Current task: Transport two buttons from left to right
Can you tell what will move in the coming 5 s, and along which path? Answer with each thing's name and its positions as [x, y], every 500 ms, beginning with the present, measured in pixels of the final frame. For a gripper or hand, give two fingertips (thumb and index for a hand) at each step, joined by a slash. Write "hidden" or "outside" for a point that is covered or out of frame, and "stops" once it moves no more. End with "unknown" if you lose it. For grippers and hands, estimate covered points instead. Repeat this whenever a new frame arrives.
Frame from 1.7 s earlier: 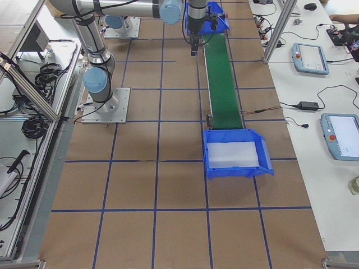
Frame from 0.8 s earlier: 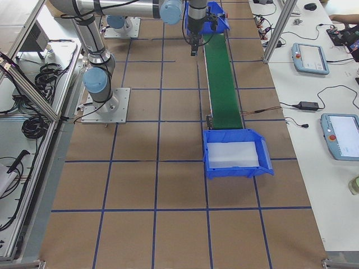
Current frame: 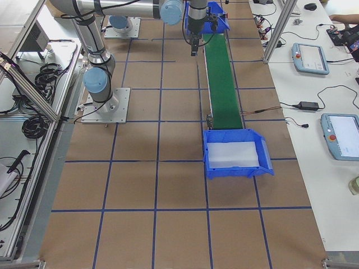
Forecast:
red-capped push button: hidden hidden hidden hidden hidden [222, 12] [221, 11] [220, 11] [220, 28] [219, 34] [221, 40]
robot's left gripper: outside/[225, 4] [223, 4]/[225, 11] [222, 8]/[223, 14] [222, 11]/[223, 18] [222, 13]/[223, 18] [223, 12]/[223, 15] [222, 2]/[223, 5] [221, 9]/[222, 12] [220, 26]/[222, 29] [219, 32]/[221, 35] [218, 31]/[221, 36]

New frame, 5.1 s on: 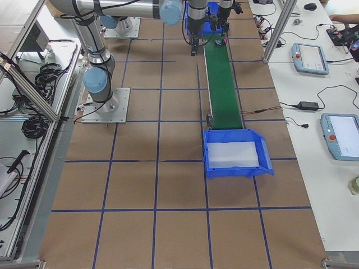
red-capped push button: [221, 42] [221, 43] [222, 45] [222, 46] [222, 48] [222, 49] [222, 51] [222, 52] [223, 54] [223, 55] [223, 57]
robot's left gripper: [218, 28]/[222, 35] [222, 9]/[225, 16] outside/[221, 5] [219, 3]/[221, 9] [218, 10]/[220, 15] [217, 13]/[220, 18] [215, 16]/[217, 21] [213, 19]/[215, 24] [214, 16]/[216, 19] [214, 3]/[216, 5] outside/[216, 3]
robot's right gripper: [191, 44]/[193, 56] [191, 44]/[193, 56] [192, 44]/[193, 55] [195, 46]/[196, 58] [196, 45]/[198, 56] [200, 45]/[203, 56] [205, 45]/[208, 55] [211, 45]/[215, 55] [217, 45]/[221, 55] [216, 50]/[221, 59] [214, 54]/[217, 61]

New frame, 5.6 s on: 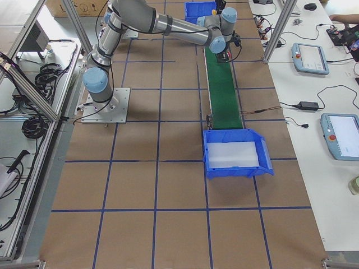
red-capped push button: [224, 59] [224, 60] [225, 62] [225, 62] [225, 63] [226, 65] [233, 70] [237, 84] [233, 114] [226, 139] [225, 147]
yellow-capped push button: [217, 11] hidden hidden hidden hidden hidden hidden hidden [220, 43] stops
robot's left gripper: [217, 11]/[219, 14] [218, 20]/[220, 23] [218, 27]/[220, 31] [218, 20]/[222, 28] [217, 3]/[219, 10] outside outside outside outside stops
robot's right gripper: [218, 62]/[218, 62] [221, 61]/[223, 64] [220, 57]/[225, 66] [218, 57]/[224, 67] [217, 58]/[222, 68] [219, 62]/[222, 67] [226, 66]/[228, 71] [233, 81]/[236, 86] [227, 111]/[230, 118] [217, 136]/[219, 144] [219, 145]/[220, 152]

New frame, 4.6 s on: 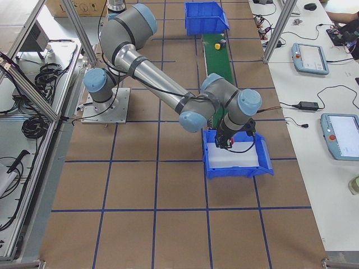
red-capped push button: [225, 143] [225, 148] [225, 152] [225, 156] stops
yellow-capped push button: [220, 44] [221, 45] [221, 47] [221, 48] [221, 49] [222, 50] hidden hidden hidden [222, 56] [223, 57]
robot's right gripper: [217, 138]/[219, 146] [219, 145]/[220, 153] [219, 149]/[221, 156] [219, 151]/[220, 159] [219, 152]/[220, 159] [220, 151]/[221, 160] [227, 144]/[229, 154] [237, 112]/[244, 125] [238, 74]/[249, 86] [234, 54]/[247, 62] [226, 50]/[238, 57]

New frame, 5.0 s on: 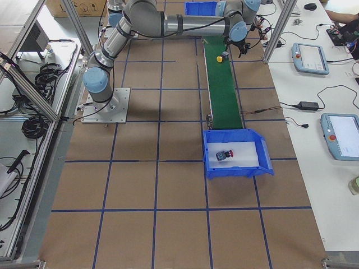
yellow-capped push button: [223, 57] [223, 59] [223, 60] [228, 64] [238, 70] [247, 76] [244, 97] [242, 119] [242, 134] [245, 144] [248, 148]
human hand: outside outside outside outside outside [311, 9]/[304, 6] [316, 7]/[311, 4] [321, 6]/[317, 2] [320, 6]/[317, 2] [314, 8]/[309, 3] [312, 8]/[308, 3]
robot's right gripper: [226, 50]/[238, 57] [218, 53]/[230, 60] [217, 56]/[227, 62] [219, 59]/[224, 62] [229, 62]/[233, 65] [244, 75]/[248, 79] [244, 99]/[248, 104] [238, 122]/[241, 127] [238, 134]/[241, 140] [241, 143]/[244, 148] [245, 147]/[248, 152]

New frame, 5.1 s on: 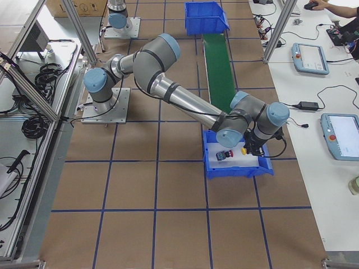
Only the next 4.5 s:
yellow-capped push button: [249, 149] [245, 154] stops
human hand: [312, 8]/[308, 3] [319, 7]/[316, 2] outside outside outside outside [313, 6]/[309, 1] outside outside outside
robot's right gripper: [246, 147]/[249, 153] [244, 147]/[248, 154] [244, 145]/[249, 154] [249, 126]/[257, 138] [253, 94]/[263, 106] [243, 57]/[252, 68] [221, 41]/[228, 53] [200, 42]/[205, 54] [196, 39]/[200, 51] [196, 37]/[199, 49]

